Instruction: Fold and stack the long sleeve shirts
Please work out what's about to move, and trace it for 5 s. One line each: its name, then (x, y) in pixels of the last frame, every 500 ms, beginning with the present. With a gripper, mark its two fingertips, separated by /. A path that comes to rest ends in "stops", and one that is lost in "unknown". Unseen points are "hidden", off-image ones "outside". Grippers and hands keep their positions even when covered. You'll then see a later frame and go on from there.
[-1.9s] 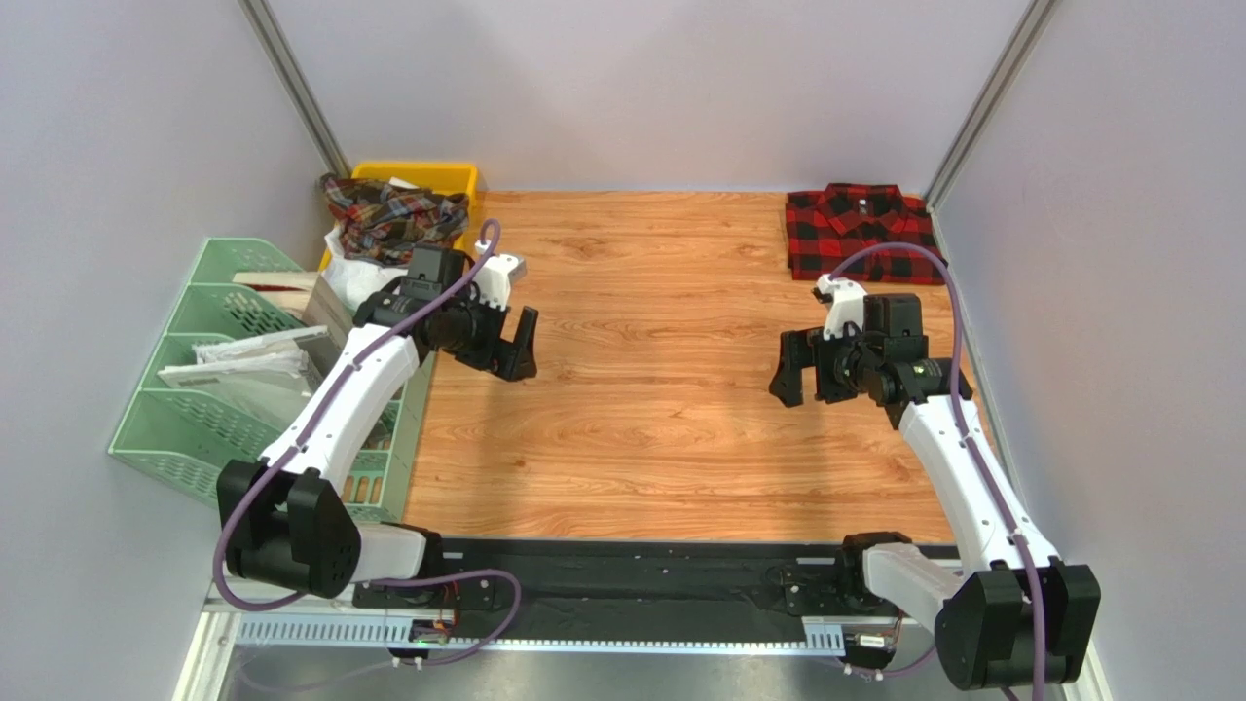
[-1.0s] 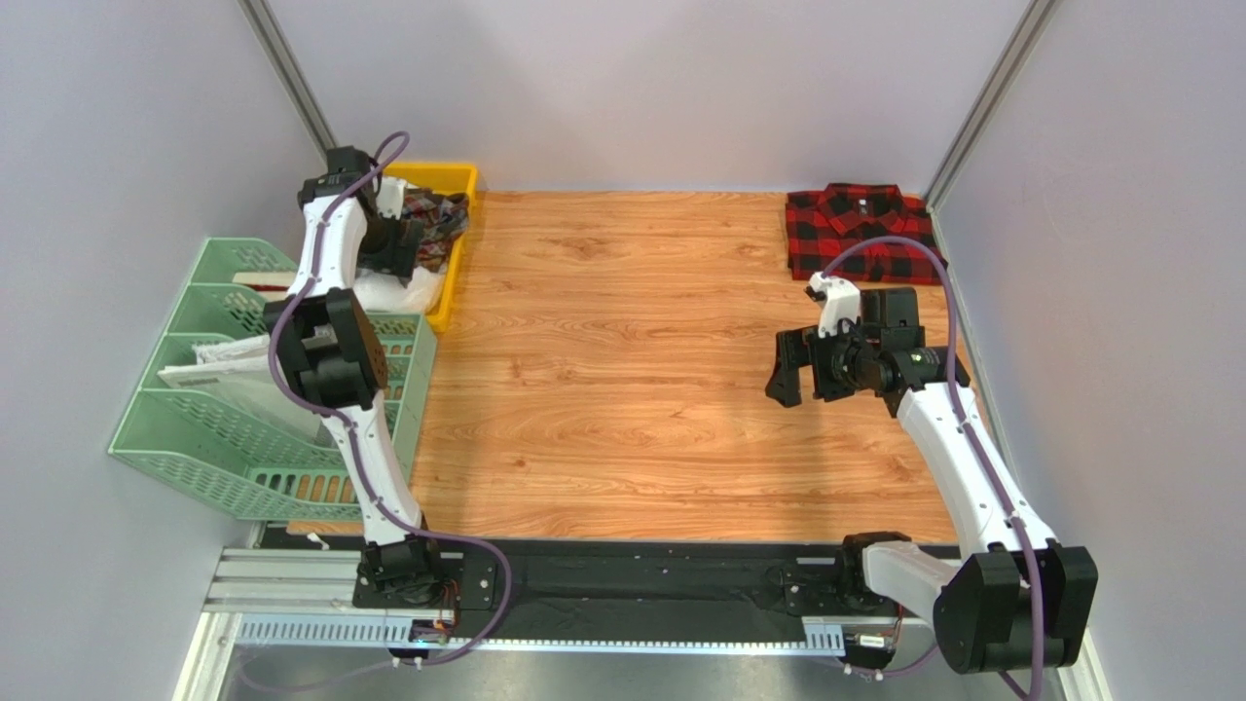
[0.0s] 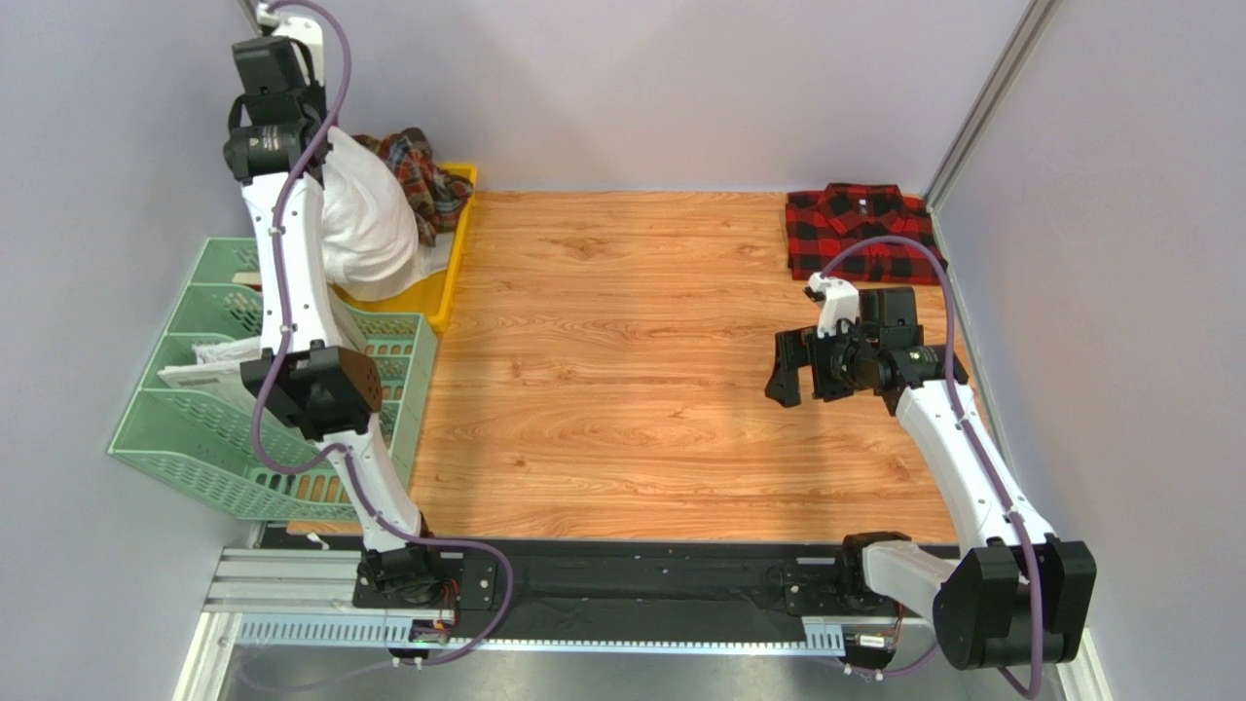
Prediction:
white long sleeve shirt: (366, 220) (355, 193) (380, 156) (346, 192) (357, 262) (373, 278) (379, 288) (384, 261) (547, 156) (625, 208) (612, 304)
brown multicolour plaid shirt: (409, 187) (413, 195) hidden (419, 214) (419, 222) (419, 224) (417, 226) (417, 226) (396, 232) stops
robot's left gripper: (294, 129)/(294, 129) (274, 25)/(274, 25) outside outside (320, 93)/(320, 93) (346, 175)/(389, 183) (372, 222)/(418, 229) (397, 169)/(397, 169) outside outside (566, 255)/(591, 297)

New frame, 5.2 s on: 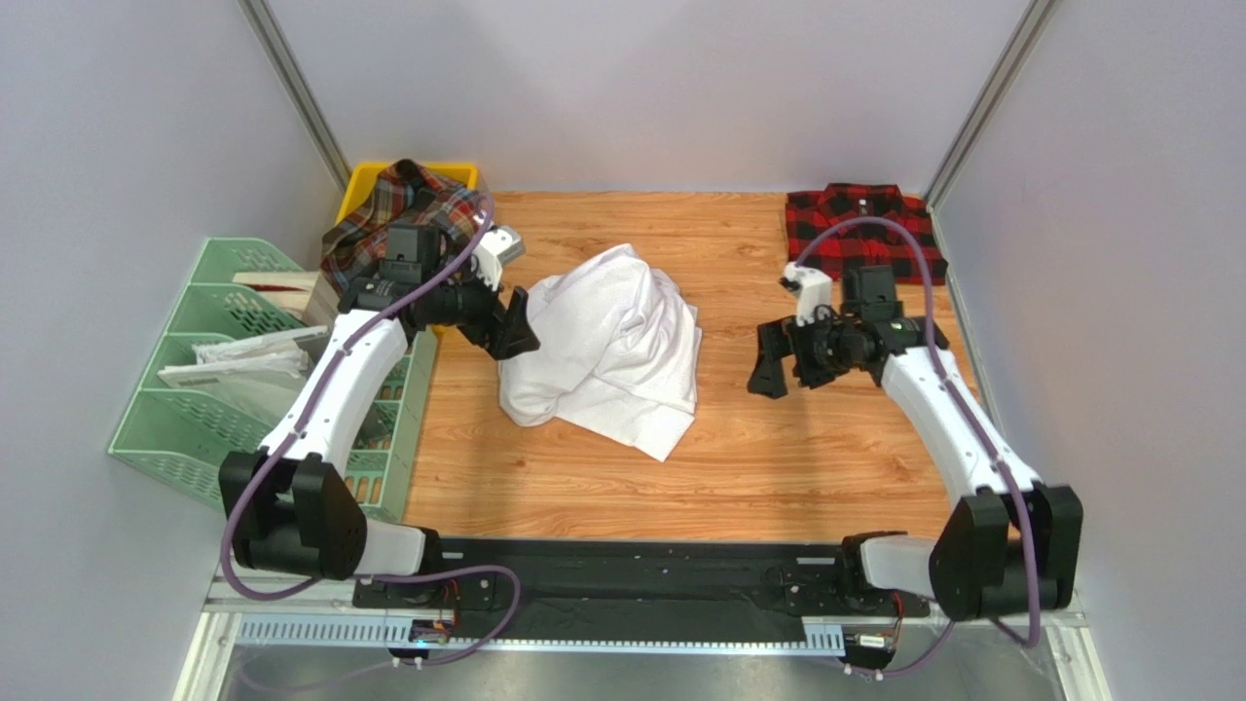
white long sleeve shirt: (605, 350) (605, 350) (618, 344) (655, 325) (664, 292) (699, 291) (677, 327) stops
robot's left gripper: (512, 318)/(540, 344) (499, 367)/(528, 382) (506, 330)/(506, 330) (492, 278)/(492, 278) (483, 217)/(483, 217) (494, 199)/(494, 199) (479, 247)/(500, 253) (503, 341)/(517, 353) (516, 346)/(528, 364) (524, 352)/(534, 372) (524, 366)/(524, 366)
robot's right gripper: (748, 389)/(790, 373) (667, 376)/(701, 361) (727, 306)/(727, 306) (835, 211)/(835, 211) (837, 177)/(837, 177) (835, 237)/(835, 237) (810, 299)/(849, 291) (805, 413)/(841, 403) (805, 399)/(844, 384) (807, 387)/(846, 369) (822, 398)/(822, 398)

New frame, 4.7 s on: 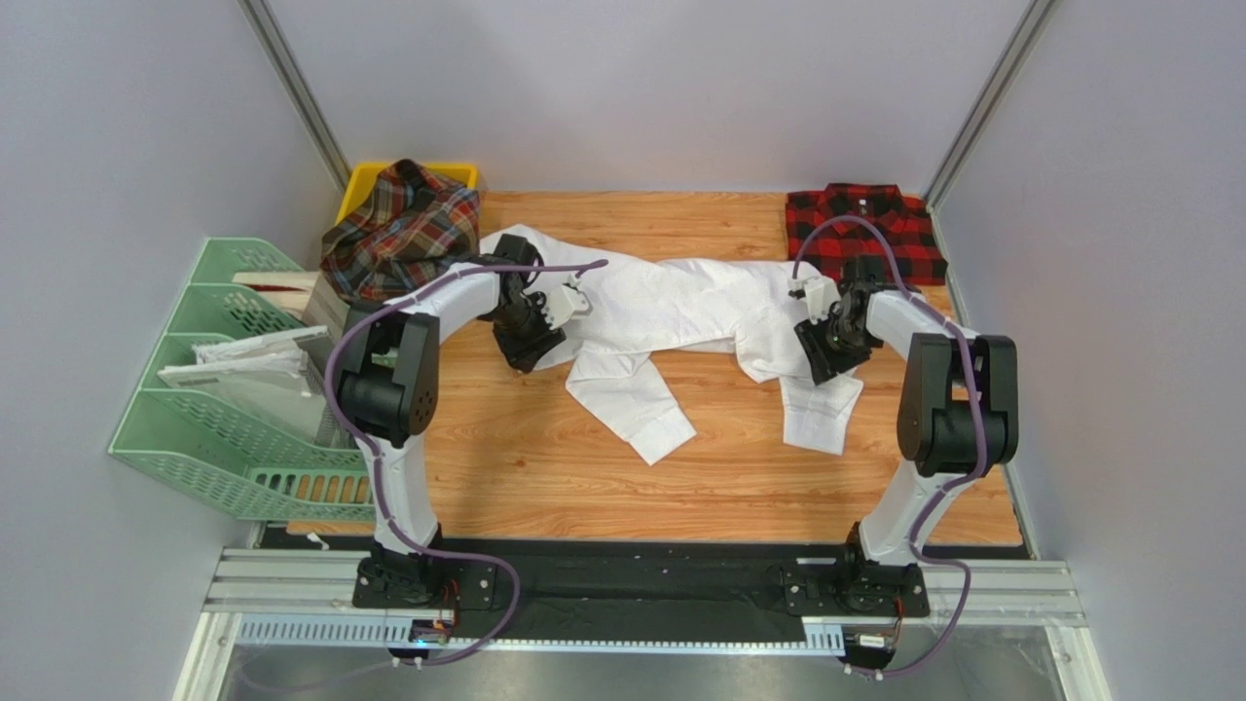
white long sleeve shirt: (676, 325) (672, 325) (688, 349) (676, 351) (766, 152) (762, 224) (746, 293) (746, 294) (744, 295) (730, 301) (715, 307)
robot's left gripper: (523, 353)/(531, 371) (517, 332)/(517, 332) (463, 261)/(463, 261) (507, 208)/(507, 208) outside (497, 195)/(497, 195) (573, 285)/(584, 318) (605, 265)/(620, 288) (605, 298)/(611, 306) (588, 328)/(588, 328) (552, 333)/(575, 351)
robot's right gripper: (817, 382)/(831, 375) (846, 348)/(846, 348) (938, 281)/(938, 281) (890, 231)/(890, 231) (1004, 2)/(1004, 2) (888, 226)/(888, 226) (852, 396)/(852, 396) stops

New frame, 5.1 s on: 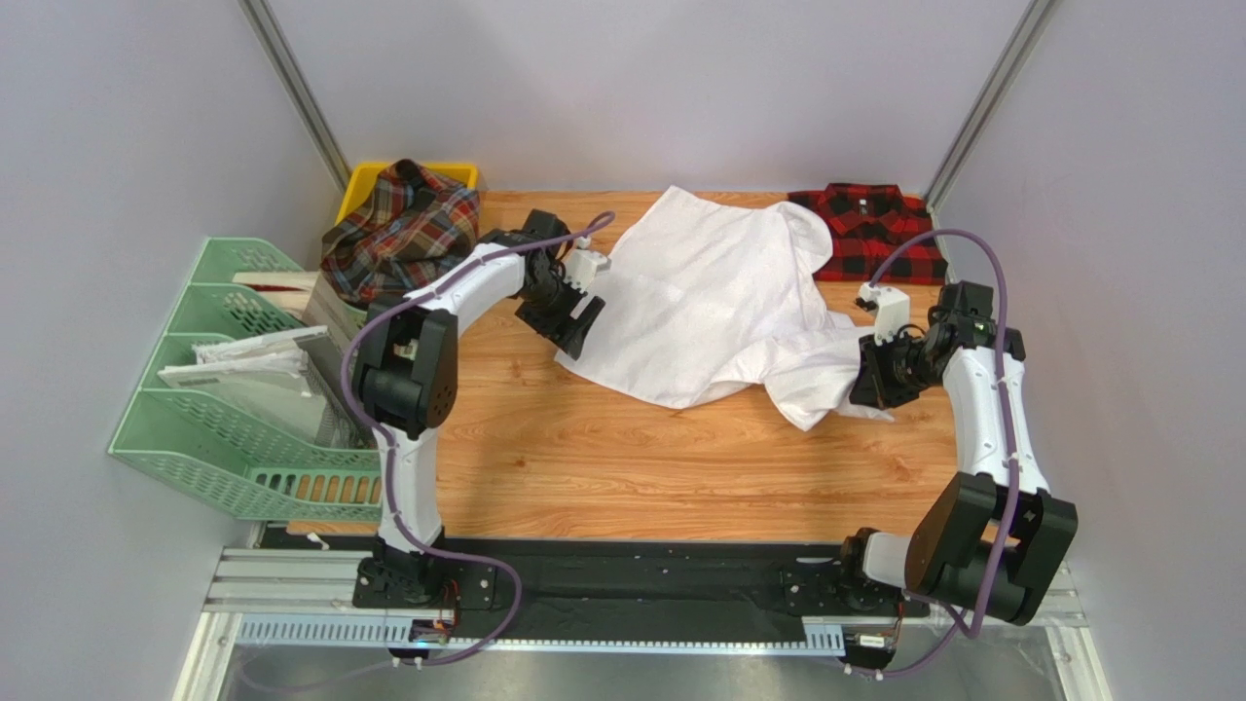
white long sleeve shirt: (713, 308) (713, 299) (682, 187) (672, 327) (668, 370) (668, 374) (668, 382) stops
robot's left gripper: (550, 336)/(579, 357) (577, 332)/(577, 332) (467, 132)/(467, 132) (494, 402)/(494, 402) (479, 380)/(497, 399) (495, 384)/(503, 390) (492, 434)/(492, 434) (506, 237)/(528, 254) (509, 257)/(533, 272) (504, 257)/(523, 276) (520, 270)/(533, 287)
robot's right gripper: (854, 399)/(854, 399) (855, 370)/(855, 370) (927, 162)/(927, 162) (847, 442)/(855, 437) (825, 409)/(853, 389) (815, 383)/(823, 379) (838, 463)/(844, 459) (798, 253)/(826, 247) (771, 233)/(798, 229) (788, 230)/(788, 230) (783, 228)/(783, 228)

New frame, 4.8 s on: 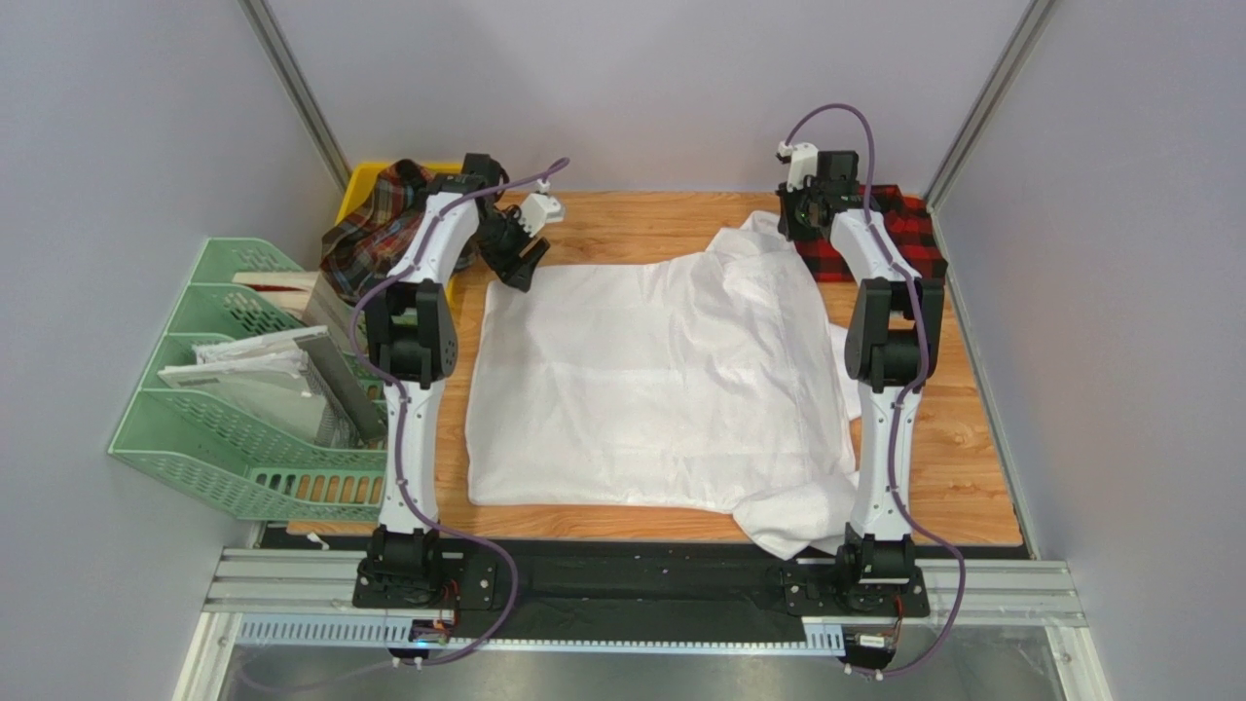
white long sleeve shirt: (668, 386) (669, 384) (673, 406) (676, 432) (676, 438) (671, 434) (667, 432) (666, 432) (666, 432) (669, 434) (665, 400)
robot's left gripper: (514, 270)/(529, 289) (535, 279)/(535, 279) (518, 285)/(518, 285) (494, 424)/(498, 443) (514, 326)/(539, 353) (492, 344)/(492, 344) (463, 339)/(475, 350) (491, 425)/(495, 446) (501, 446)/(501, 451) (494, 385)/(494, 385) (490, 298)/(490, 298)
robot's right gripper: (784, 230)/(784, 230) (782, 219)/(782, 219) (813, 210)/(813, 210) (832, 442)/(832, 442) (829, 440)/(829, 440) (835, 438)/(835, 438) (839, 433)/(839, 433) (836, 418)/(836, 418) (838, 412)/(838, 412) (862, 389)/(862, 389) (883, 257)/(883, 257)

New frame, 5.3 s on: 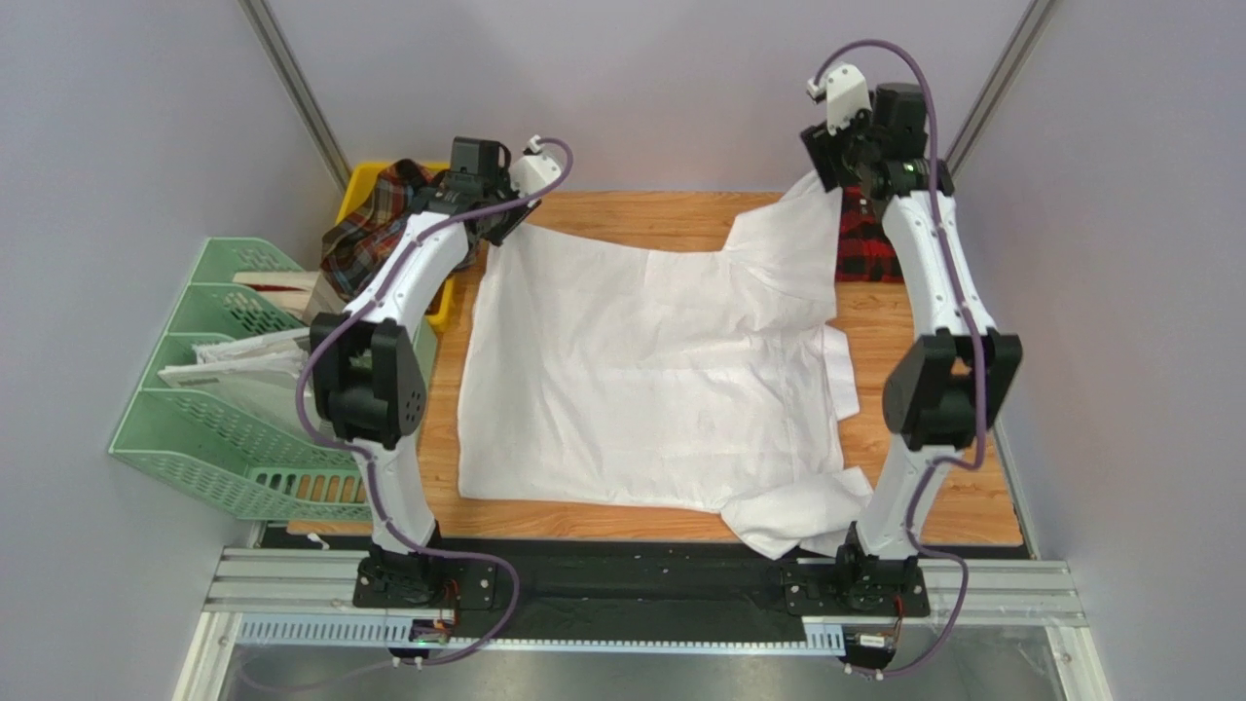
white long sleeve shirt: (662, 374) (662, 383) (662, 386) (661, 390) (660, 395) (660, 395) (659, 399) (655, 407) stops
robot's left gripper: (496, 216)/(506, 226) (481, 295)/(505, 321) (499, 385)/(510, 399) (502, 441)/(508, 453) (521, 378)/(531, 397) (551, 363)/(561, 384) (531, 348)/(542, 363) (514, 400)/(521, 413) (491, 251)/(513, 274) (494, 282)/(508, 299) (488, 287)/(499, 302)
robot's right gripper: (822, 166)/(856, 146) (818, 317)/(847, 297) (806, 424)/(820, 415) (816, 473)/(826, 465) (852, 344)/(865, 339) (842, 346)/(860, 342) (808, 334)/(826, 328) (818, 372)/(837, 365) (803, 258)/(830, 253) (782, 277)/(807, 274) (788, 286)/(790, 286)

